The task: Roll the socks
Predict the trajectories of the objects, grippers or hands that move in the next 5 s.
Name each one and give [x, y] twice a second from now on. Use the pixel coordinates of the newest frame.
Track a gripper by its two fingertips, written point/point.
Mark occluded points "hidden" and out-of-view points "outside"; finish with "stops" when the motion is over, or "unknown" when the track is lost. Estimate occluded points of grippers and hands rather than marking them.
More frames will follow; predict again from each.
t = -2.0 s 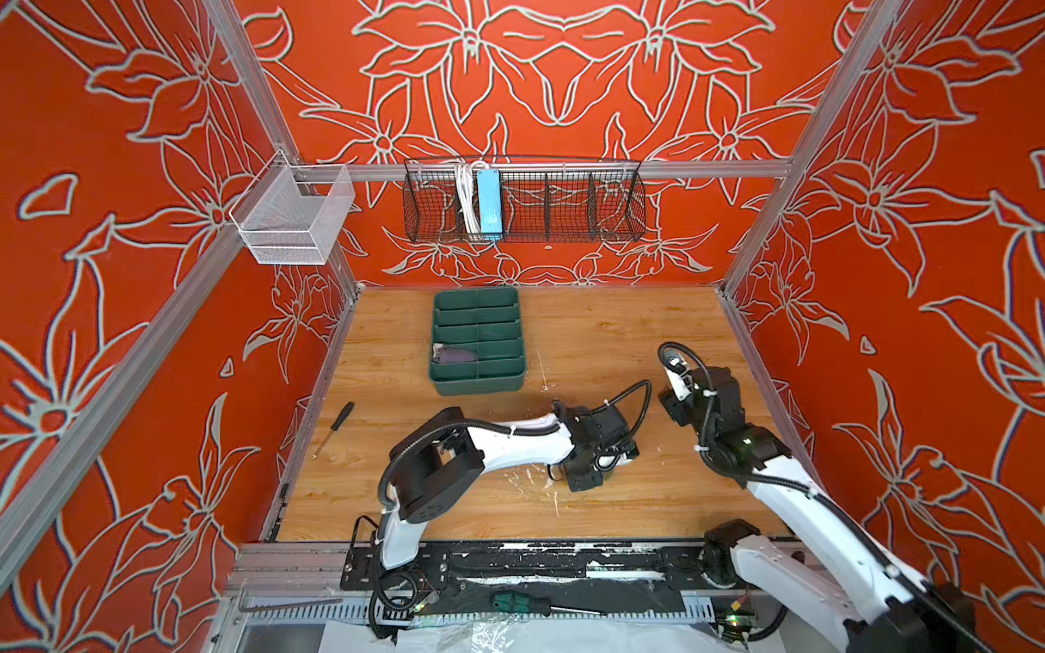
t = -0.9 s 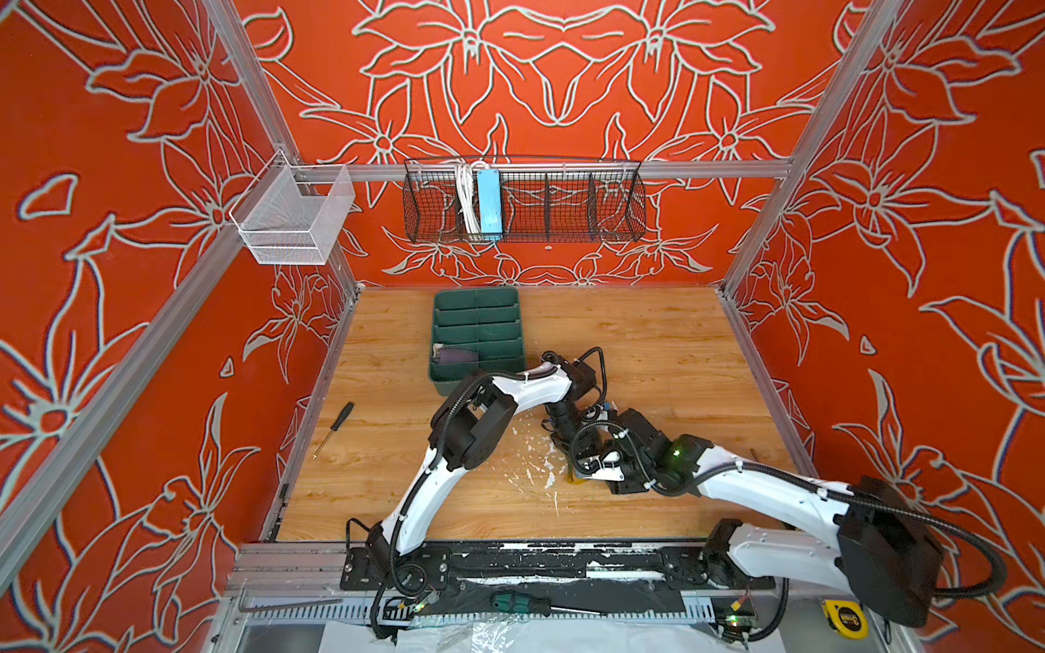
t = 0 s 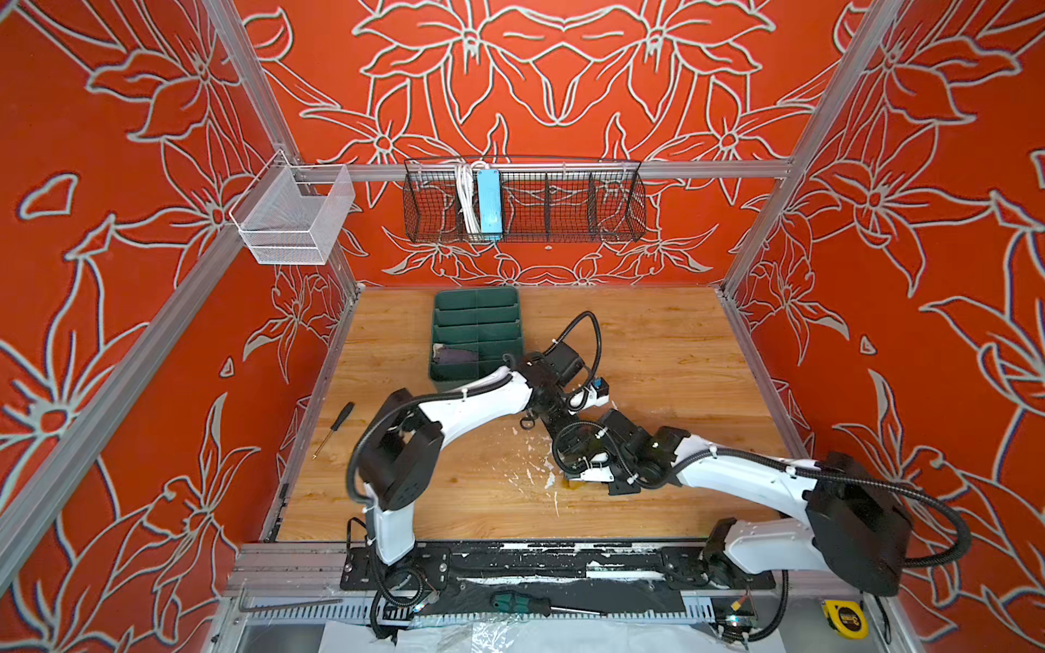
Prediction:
left gripper: [562, 444]/[573, 439] [551, 470]/[564, 456] [540, 496]/[555, 473] [583, 511]/[591, 488] [587, 499]/[594, 479] [591, 486]/[598, 470] [576, 491]/[589, 482] [570, 485]/[587, 483] [573, 471]/[588, 470] [569, 465]/[584, 462] [554, 440]/[570, 430]
right gripper: [575, 480]/[576, 465] [585, 482]/[587, 469] [596, 485]/[598, 472] [599, 473]/[599, 460] [603, 476]/[602, 463] [607, 478]/[606, 465] [653, 429]/[646, 410] [665, 418]/[657, 394] [624, 457]/[621, 434] [581, 483]/[581, 467] [576, 481]/[577, 464]

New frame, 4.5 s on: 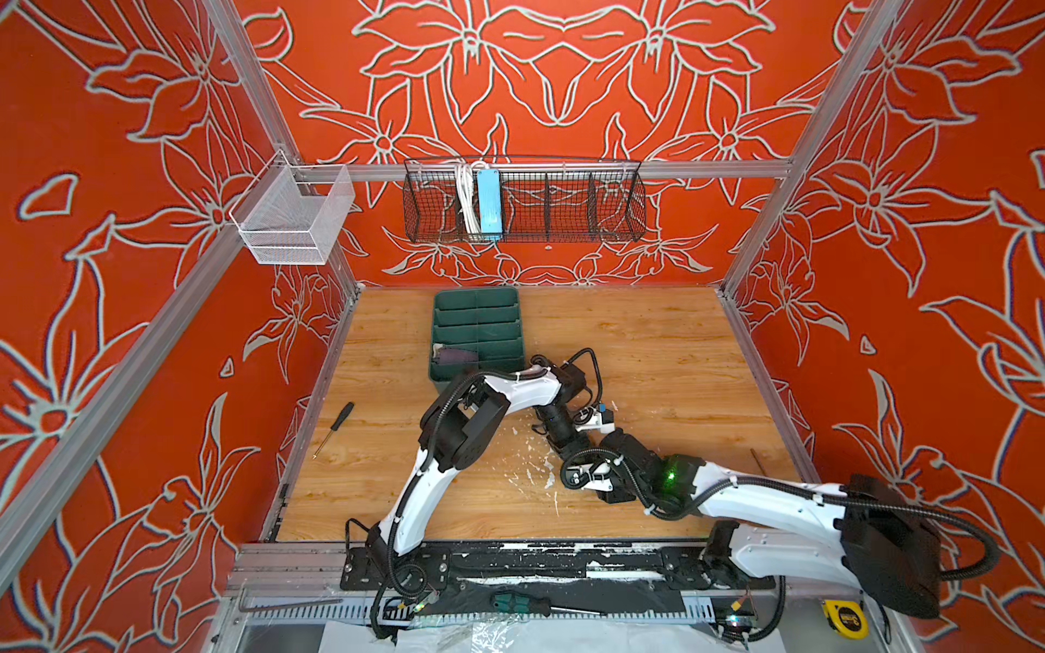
left gripper: [570, 467]/[585, 464] [555, 442]/[570, 432] [540, 417]/[556, 400] [525, 416]/[531, 396] [535, 478]/[536, 456] [568, 500]/[576, 478] [584, 488]/[591, 471] [576, 485]/[586, 469] [566, 475]/[581, 468] [564, 465]/[581, 465] [563, 460]/[577, 458]
right gripper: [581, 483]/[581, 467] [576, 481]/[577, 464] [571, 478]/[573, 462] [574, 478]/[575, 463] [584, 477]/[583, 464] [590, 472]/[586, 460] [596, 473]/[591, 460] [618, 454]/[614, 438] [640, 444]/[642, 408] [620, 462]/[625, 424] [578, 480]/[580, 464]

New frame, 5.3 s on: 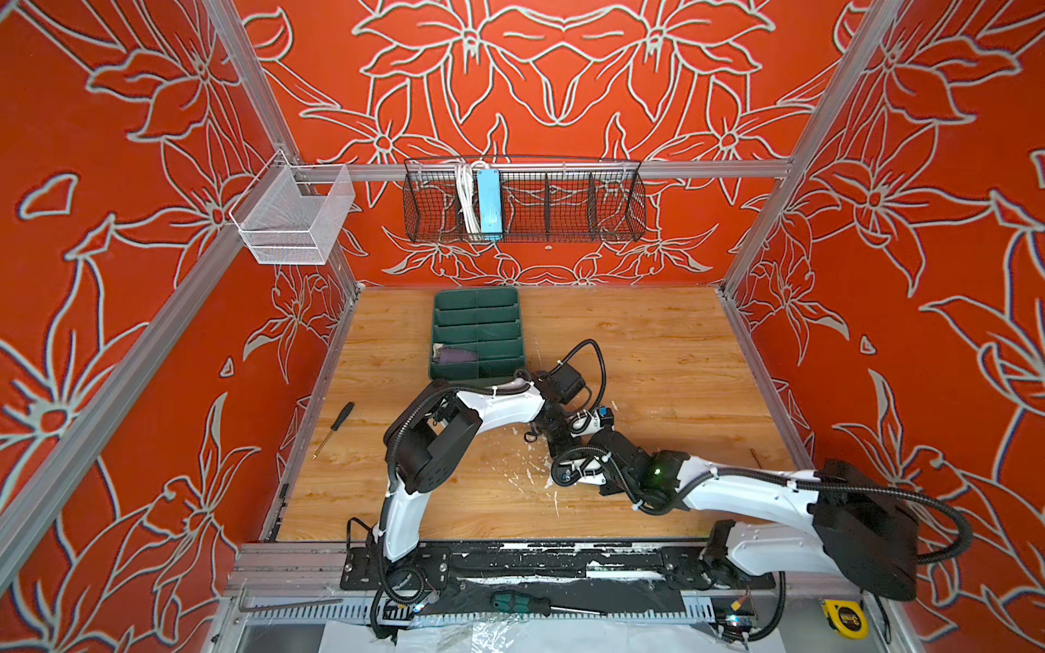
olive green sock: [578, 464] [575, 466] [573, 469] [576, 470] [578, 472] [582, 468] hidden hidden [550, 348] [516, 350] [515, 355]
left gripper: [558, 457]/[572, 454] [545, 463]/[558, 453] [536, 472]/[548, 455] [544, 487]/[556, 468] [552, 503]/[563, 481] [574, 489]/[583, 471] [564, 483]/[575, 469] [544, 480]/[558, 469] [540, 379]/[545, 368] [507, 358]/[513, 349] [504, 364]/[513, 357]
right gripper: [570, 480]/[572, 464] [568, 480]/[570, 465] [569, 480]/[570, 465] [578, 480]/[577, 465] [588, 480]/[585, 465] [595, 473]/[589, 461] [613, 467]/[608, 453] [634, 462]/[632, 444] [646, 449]/[643, 428] [613, 461]/[632, 447] [606, 466]/[630, 452]

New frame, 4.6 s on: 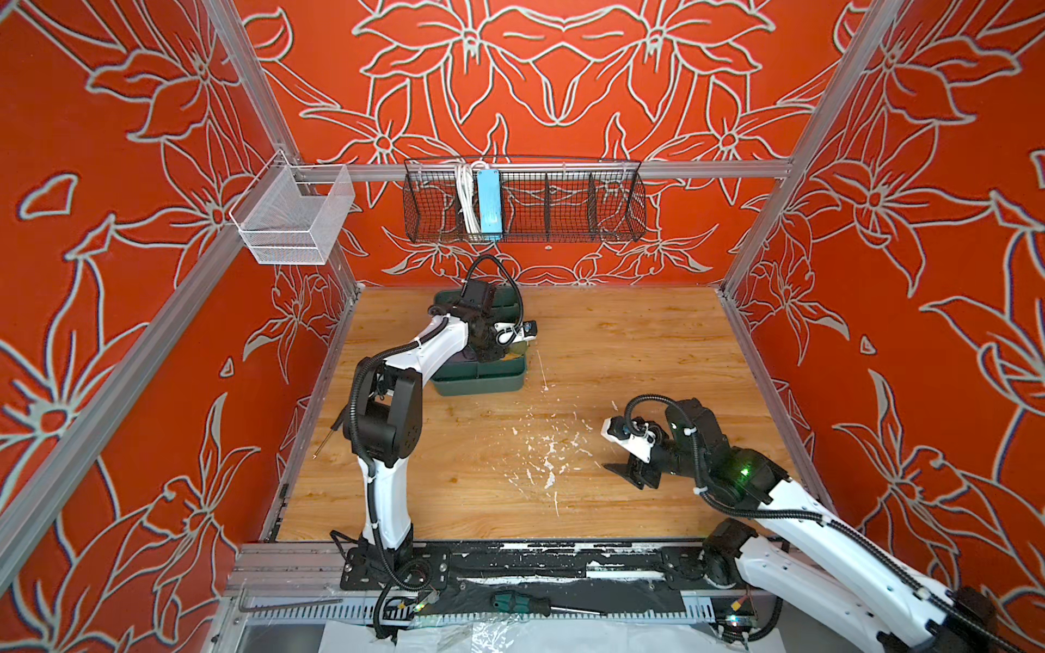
olive green sock: [508, 351] [517, 356] [525, 361] [542, 367] [569, 373] [580, 375] stops
green divided tray: [478, 340] [488, 344] [498, 348] [515, 353] [543, 357] [554, 359] stops
left gripper: [498, 359]/[506, 351] [506, 365]/[514, 359] [513, 372]/[523, 366] [528, 377]/[538, 372] [553, 381]/[563, 376] [535, 358]/[544, 347] [438, 296]/[437, 258] [426, 398]/[423, 377] [456, 412]/[457, 391] [452, 421]/[452, 397] [447, 410]/[446, 385]
right gripper: [604, 465]/[629, 452] [607, 466]/[630, 452] [609, 467]/[631, 452] [611, 464]/[633, 451] [612, 458]/[634, 448] [618, 440]/[635, 427] [638, 395]/[632, 361] [657, 380]/[655, 356] [650, 402]/[648, 380] [653, 415]/[653, 392] [655, 406]/[658, 384]

